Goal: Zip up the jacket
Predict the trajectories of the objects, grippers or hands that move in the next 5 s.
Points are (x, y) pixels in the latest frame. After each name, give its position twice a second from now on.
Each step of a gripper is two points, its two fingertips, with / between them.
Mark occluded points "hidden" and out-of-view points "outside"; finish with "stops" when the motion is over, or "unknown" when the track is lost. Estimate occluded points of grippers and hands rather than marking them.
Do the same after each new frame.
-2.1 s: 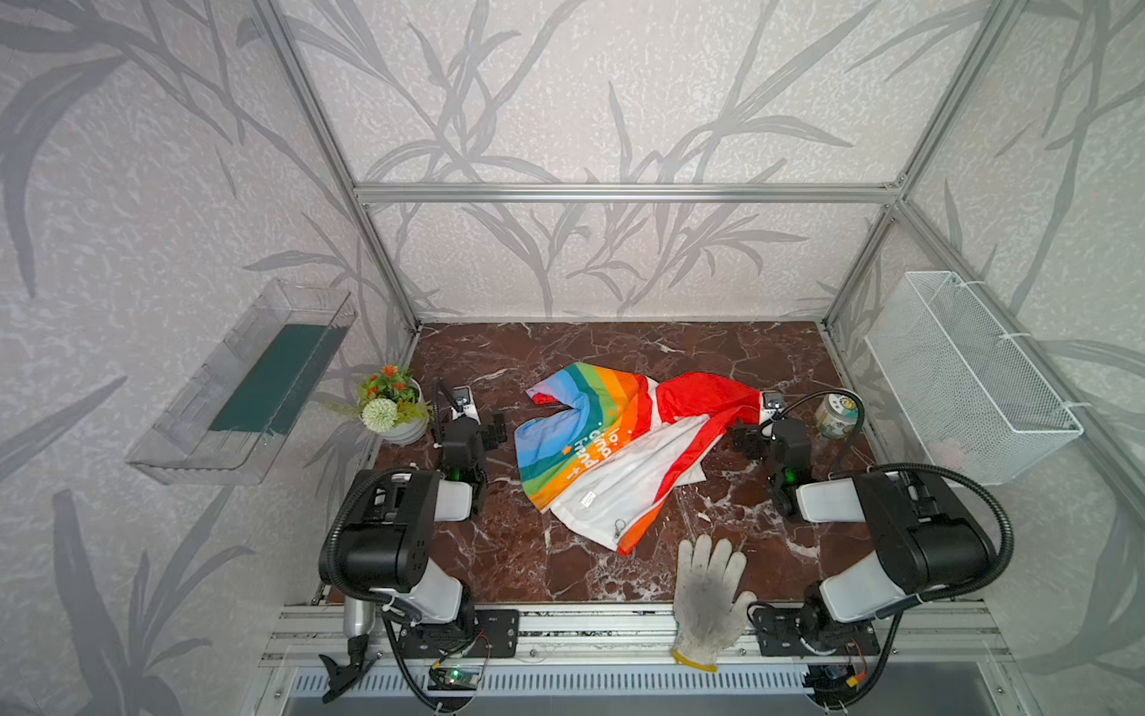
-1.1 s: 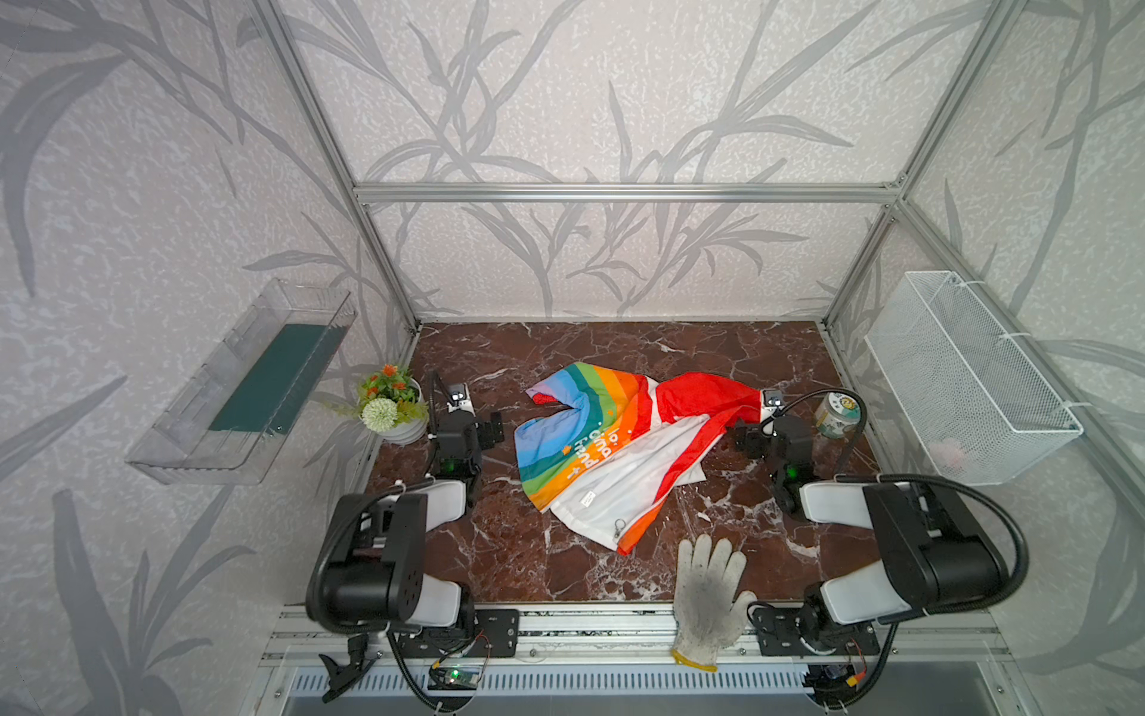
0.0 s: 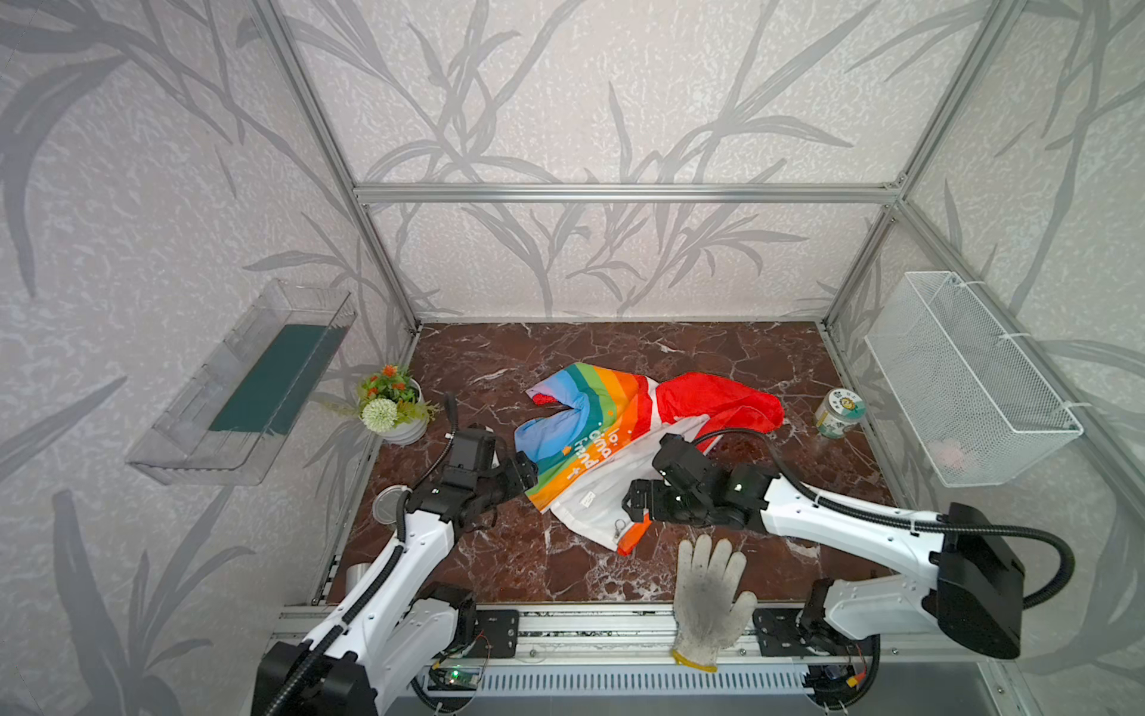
robot's left gripper: (506, 485)/(536, 468) (521, 500)/(544, 481) (529, 500)/(541, 490) (538, 491)/(538, 491) (543, 472)/(543, 472) (540, 475)/(540, 475) (540, 478)/(540, 478) (538, 485)/(545, 475) (545, 479)/(545, 478) (545, 473)/(545, 473) (545, 470)/(545, 470)
robot's right gripper: (624, 504)/(667, 507) (574, 490)/(612, 496) (579, 480)/(615, 491) (590, 480)/(625, 492) (553, 486)/(575, 503) (541, 479)/(556, 500) (548, 481)/(550, 486) (553, 485)/(553, 486) (555, 482)/(555, 483) (557, 482)/(557, 483) (553, 464)/(554, 465)

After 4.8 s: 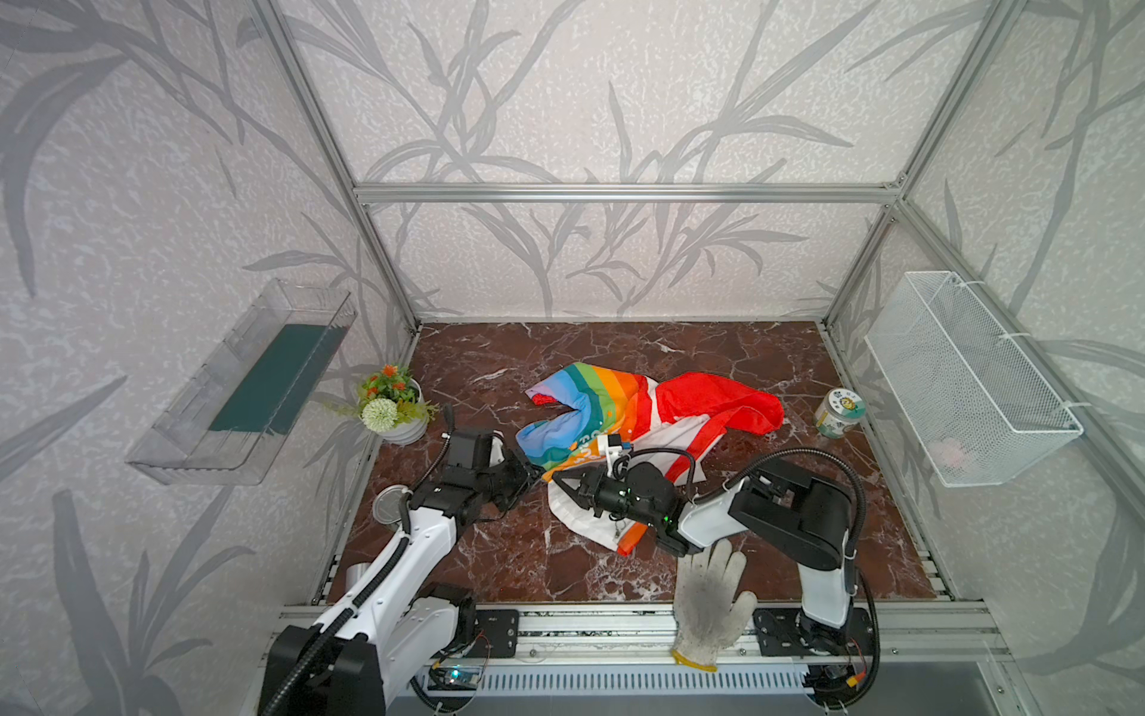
robot's right gripper: (555, 473)/(555, 474) (551, 466)/(552, 467) (551, 465)/(551, 466) (553, 469)/(553, 470) (552, 473)/(552, 474) (553, 471)/(553, 472) (550, 470)/(551, 470) (551, 469)/(551, 470) (551, 468)/(551, 469) (551, 466)/(552, 468) (586, 490)/(592, 502)

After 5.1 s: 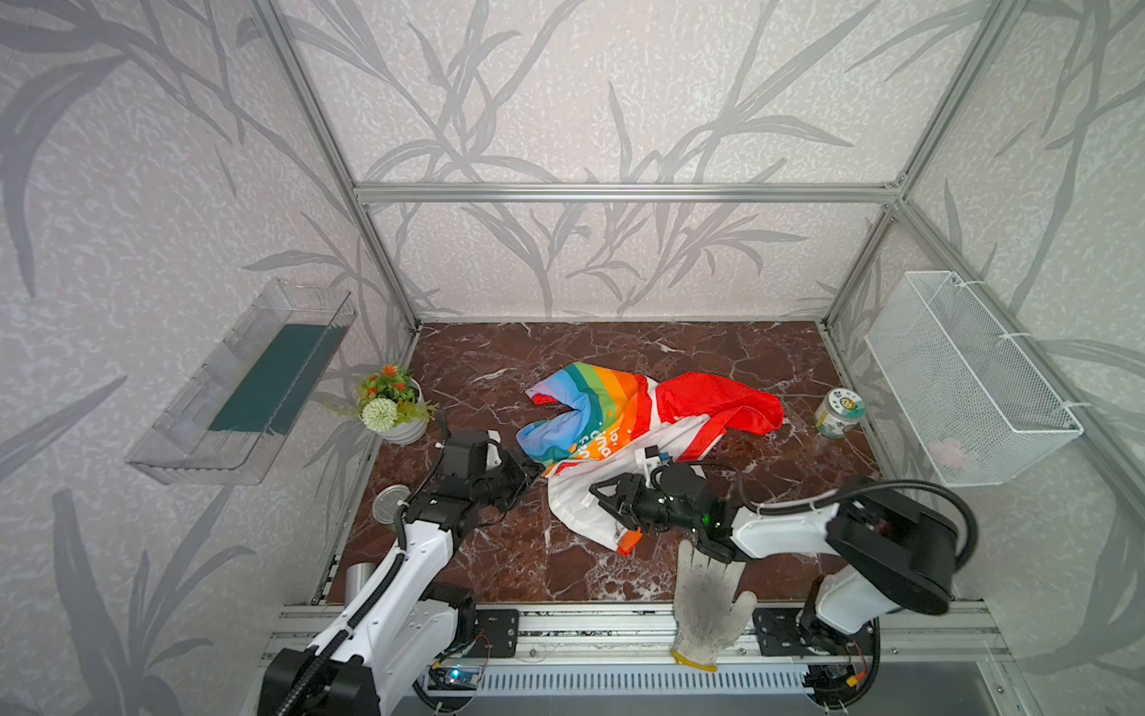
rainbow, red and white jacket: (632, 446) (632, 446) (632, 446) (632, 444) (633, 440) (633, 435) (625, 437) (607, 450) (604, 440) (608, 424) (607, 435)
robot's left gripper: (544, 468)/(544, 468) (543, 469)/(543, 469) (543, 470)/(543, 470) (543, 471)/(543, 471) (542, 471)/(542, 471) (547, 430)/(547, 430) (550, 376)/(550, 376) (548, 368)/(548, 368) (556, 358)/(556, 358) (556, 332)/(556, 332) (562, 321)/(562, 321)
robot's right gripper: (590, 490)/(599, 503) (630, 523)/(652, 534) (623, 537)/(645, 548) (619, 539)/(631, 545) (625, 541)/(626, 541) (613, 473)/(614, 473) (620, 425)/(620, 424) (641, 403)/(642, 402) (636, 383)/(637, 382) (629, 364)/(630, 363) (603, 371)/(604, 370)

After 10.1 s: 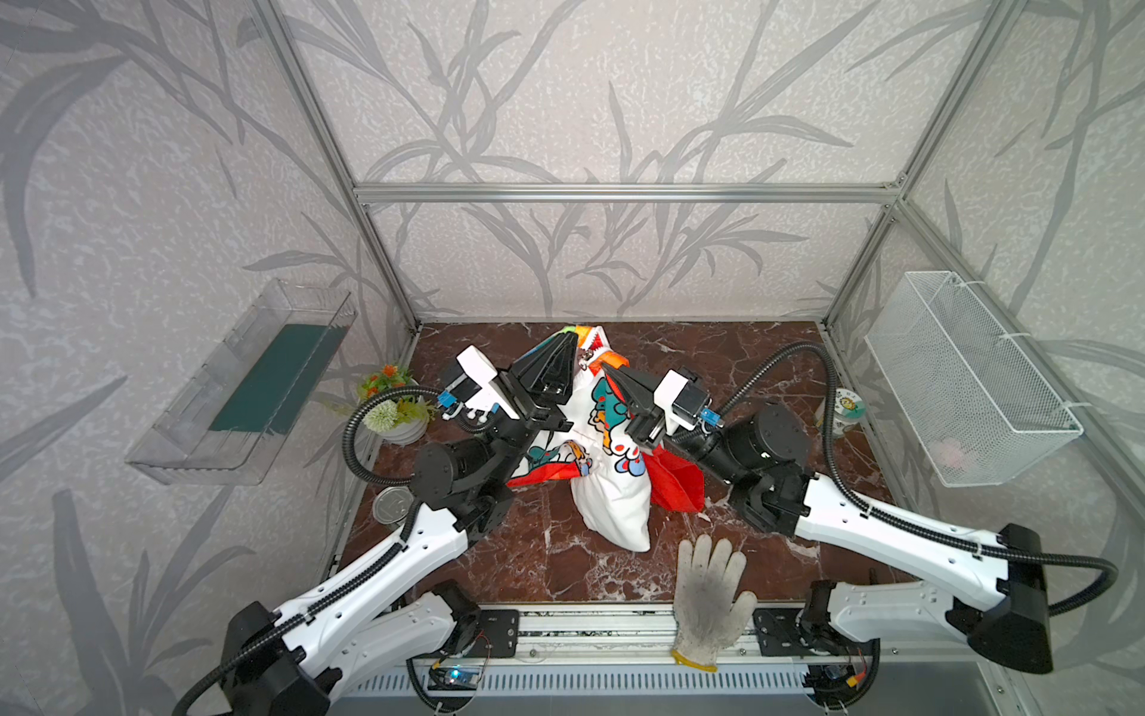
robot's right gripper: (603, 363)/(604, 361) (603, 363)/(604, 362) (606, 361)/(607, 359) (608, 359)/(609, 357) (606, 356)/(608, 355) (599, 359)/(600, 357) (600, 351)/(602, 350) (599, 351)/(600, 350) (604, 343)/(605, 342) (612, 337)/(614, 336) (614, 339)/(615, 338)

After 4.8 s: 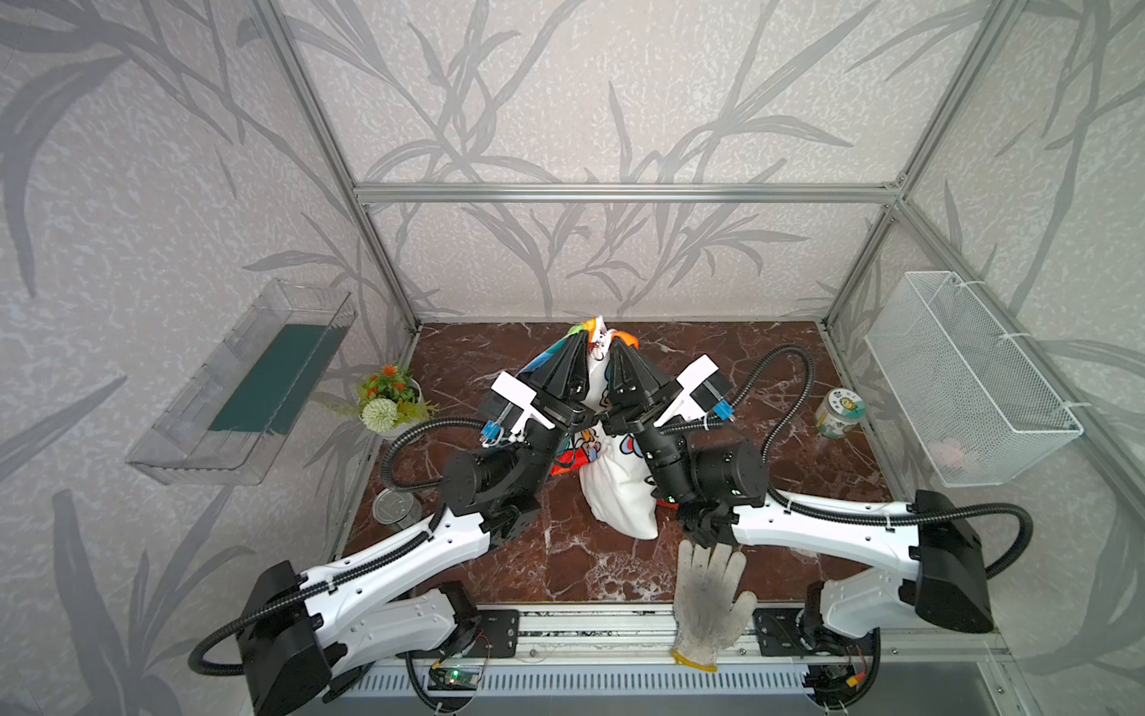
rainbow, red and white jacket: (607, 430) (601, 433) (598, 433) (607, 426) (633, 405) (618, 411) (603, 418) (593, 424) stops
robot's left gripper: (586, 332)/(586, 332) (587, 333)/(587, 333) (585, 333)/(585, 333) (584, 334)/(584, 334) (557, 293)/(557, 293) (510, 257)/(510, 257) (542, 409)/(542, 409) (532, 438)/(532, 438) (541, 443)/(541, 443) stops
robot's right gripper: (614, 338)/(615, 337) (610, 345)/(612, 344) (611, 345)/(613, 344) (630, 312)/(631, 312) (694, 275)/(695, 274) (685, 258)/(686, 257) (646, 489)/(647, 488) (661, 511)/(668, 509) (683, 506)/(699, 506) (662, 526)/(675, 524) (659, 519)/(673, 519)

